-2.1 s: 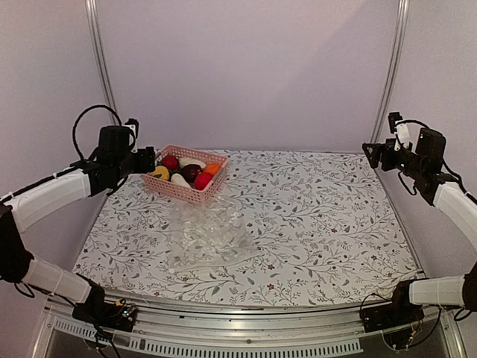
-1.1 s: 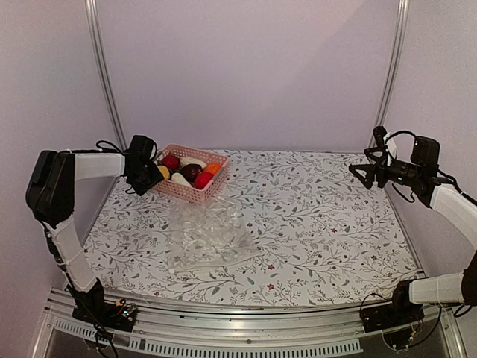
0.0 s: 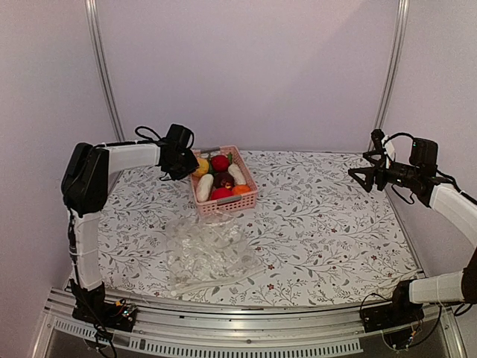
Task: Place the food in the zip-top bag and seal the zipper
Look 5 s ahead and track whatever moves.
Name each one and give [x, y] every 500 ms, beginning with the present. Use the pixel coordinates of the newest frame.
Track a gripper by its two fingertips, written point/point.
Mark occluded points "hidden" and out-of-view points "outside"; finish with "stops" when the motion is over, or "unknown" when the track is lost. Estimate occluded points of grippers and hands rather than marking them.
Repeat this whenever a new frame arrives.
pink plastic basket: [222, 181] [277, 189] [306, 198] stops
clear zip-top bag: [209, 253] [210, 254] [210, 254] [210, 254] [210, 254] [210, 254] [210, 254] [210, 253] [209, 243] [213, 208] [221, 181]
dark purple fruit: [224, 181] [280, 190] [307, 198] [311, 201] stops
bright red apple: [221, 196] [271, 204] [307, 215] [310, 218] stops
dark red round fruit: [219, 163] [283, 171] [300, 177] [304, 180] stops
yellow lemon: [200, 167] [262, 170] [280, 180] [284, 182] stops
orange fruit: [241, 192] [294, 205] [326, 212] [329, 215] stops
white radish: [204, 187] [259, 192] [287, 202] [291, 205] stops
white radish: [236, 174] [295, 186] [318, 190] [321, 193] stops
robot's left gripper: [189, 171]/[192, 170] [247, 173]/[249, 172] [275, 191]/[277, 190] [240, 169]/[270, 175] [222, 207]/[249, 234] [220, 247]/[231, 264] [223, 286]/[227, 302] [214, 285]/[215, 292] [210, 277]/[210, 278] [212, 215]/[212, 215] [218, 180]/[218, 180]
robot's right gripper: [350, 171]/[364, 155] [352, 170]/[368, 155] [352, 169]/[369, 155] [352, 168]/[368, 154] [350, 170]/[366, 156] [350, 172]/[365, 158] [350, 172]/[365, 158] [350, 171]/[365, 158] [349, 172]/[364, 159] [336, 150]/[348, 141] [265, 164]/[275, 156]

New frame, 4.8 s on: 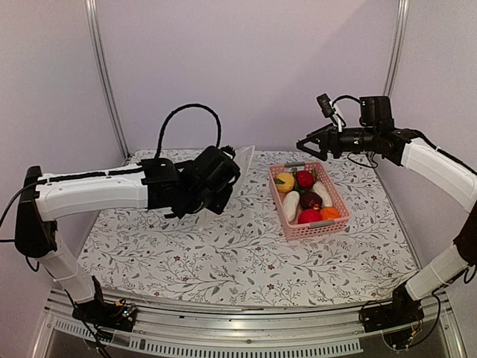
clear zip-top bag: [220, 185] [222, 176] [225, 176] [227, 177] [226, 175] [222, 173] [217, 171] [193, 151] [218, 181] [229, 189] [229, 187]
robot's left gripper: [216, 188]/[216, 188] [223, 175]/[223, 175] [228, 177]/[228, 177] [216, 171]/[228, 172] [222, 172]/[226, 172] [207, 159]/[207, 159] [202, 160]/[202, 160] [175, 138]/[175, 138] [220, 170]/[220, 170] stops
robot's right gripper: [297, 146]/[307, 139] [252, 166]/[265, 160] [235, 166]/[248, 164] [244, 165]/[244, 165] [241, 168]/[242, 168] [261, 166]/[261, 166] [248, 171]/[256, 167] [294, 144]/[300, 126] [304, 179]/[315, 167] [308, 198]/[319, 188] [308, 207]/[320, 197]

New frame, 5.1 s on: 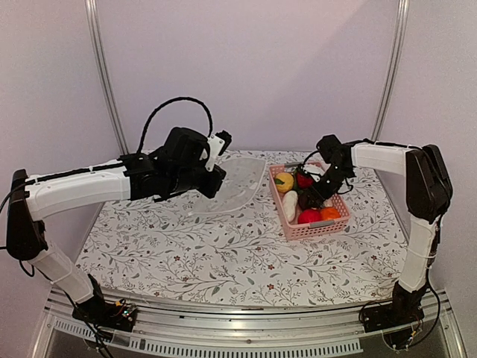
clear zip-top bag: [229, 186] [226, 183] [223, 180] [224, 181] [224, 181] [222, 179] [218, 172] [217, 172] [213, 179] [218, 179] [225, 177]
dark purple fruit: [309, 200] [308, 200] [309, 200] [308, 199] [307, 199] [298, 165] [258, 141] [228, 166] [229, 167] [230, 180] [231, 198]
robot's left gripper: [221, 173]/[221, 173] [217, 171]/[217, 171] [212, 168]/[212, 168] [213, 168]/[213, 168] [214, 169]/[214, 169] [214, 169]/[214, 169] [209, 161]/[209, 161] [211, 158]/[211, 158] stops
robot's right gripper: [307, 205]/[318, 197] [311, 185]/[318, 180] [304, 197]/[321, 185] [302, 205]/[317, 196] [302, 204]/[314, 197] [303, 177]/[314, 170] [258, 147]/[261, 134] [230, 172]/[236, 161] [227, 169]/[239, 159] [220, 179]/[237, 163] [237, 167]/[250, 144]

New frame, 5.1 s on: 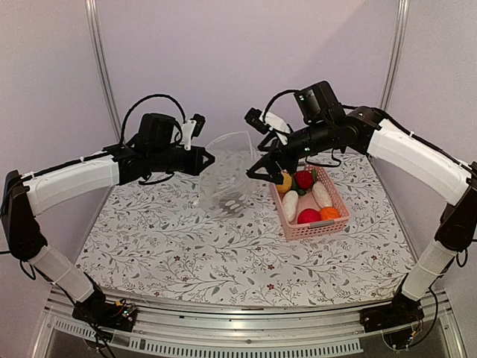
dark purple fruit: [231, 203] [231, 203] [231, 203] [231, 203] [231, 203] [231, 203] [231, 203] [231, 203] [227, 205] [216, 209] [211, 204]
bright red apple: [310, 218] [310, 218] [310, 218] [310, 218] [308, 209] [305, 191] [271, 152] [241, 146] [232, 163] [229, 187] [228, 186]
robot's right gripper: [249, 174]/[260, 149] [300, 186]/[313, 172] [303, 209]/[316, 198] [305, 221]/[317, 210] [306, 224]/[315, 216] [302, 200]/[311, 192] [271, 156]/[275, 143] [233, 159]/[236, 143] [231, 162]/[239, 147] [227, 176]/[242, 149] [229, 171]/[239, 142]

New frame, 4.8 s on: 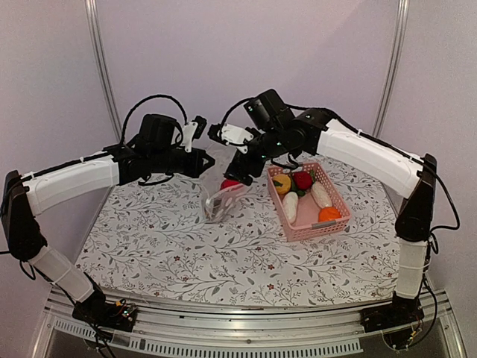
clear zip-top bag: [222, 185] [215, 169] [213, 175] [213, 175] [213, 176] [214, 176] stops
dark purple fruit: [215, 209] [202, 193] [198, 200] stops
bright red apple: [232, 189] [221, 179] [216, 189] stops
dark red round fruit: [302, 181] [302, 181] [302, 181] [302, 181] [302, 181] [303, 181] [303, 181] [305, 177] [304, 159] [267, 158] [236, 161]
robot's left gripper: [214, 162]/[214, 162] [198, 149]/[198, 149] [198, 154]/[198, 154] [198, 155]/[198, 155] [200, 156]/[200, 156] [200, 156]/[200, 156] [200, 156]/[200, 156] [201, 157]/[201, 157] [201, 158]/[201, 158] stops
robot's right gripper: [225, 178]/[238, 151] [255, 155]/[264, 125] [304, 173]/[317, 157] [306, 186]/[319, 174] [300, 180]/[314, 171] [295, 181]/[310, 172] [295, 183]/[310, 175] [299, 183]/[311, 176] [304, 158]/[314, 152] [272, 169]/[276, 153] [228, 169]/[235, 153]

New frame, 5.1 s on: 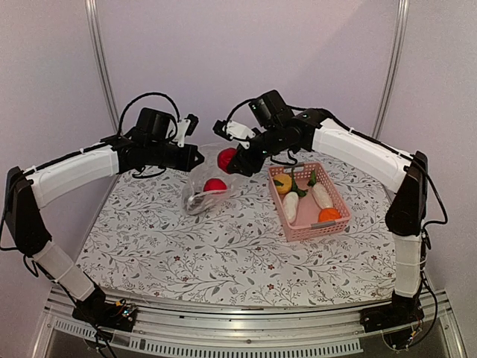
clear zip-top bag: [212, 180] [212, 186] [213, 191] [215, 196] [218, 202] [220, 206] [220, 207] [220, 201] [222, 192] stops
dark purple fruit: [197, 203] [190, 208] [190, 214] [198, 220] [207, 226] [213, 231] [214, 232] [216, 228] stops
bright red apple: [215, 189] [209, 195] [208, 200] [215, 204] [222, 208] [227, 212] [227, 213] [227, 208] stops
dark red round fruit: [230, 160] [223, 184] [221, 198] [226, 195] [231, 193] [234, 193] [234, 197] [235, 188] stops
robot's left gripper: [203, 160]/[203, 160] [205, 162]/[205, 162] [213, 169]/[213, 169] [217, 174]/[217, 174] [215, 169]/[215, 169] [213, 165]/[213, 165] [212, 168]/[212, 168] [211, 168]/[211, 168] [212, 168]/[212, 168] [213, 170]/[213, 170] [215, 172]/[215, 172]
robot's right gripper: [228, 170]/[237, 153] [224, 181]/[239, 158] [236, 190]/[238, 167] [229, 222]/[228, 205] [219, 188]/[219, 188] [216, 176]/[216, 176] [216, 189]/[217, 177] [241, 167]/[244, 150] [298, 144]/[306, 139] [298, 180]/[308, 177] [292, 200]/[305, 199]

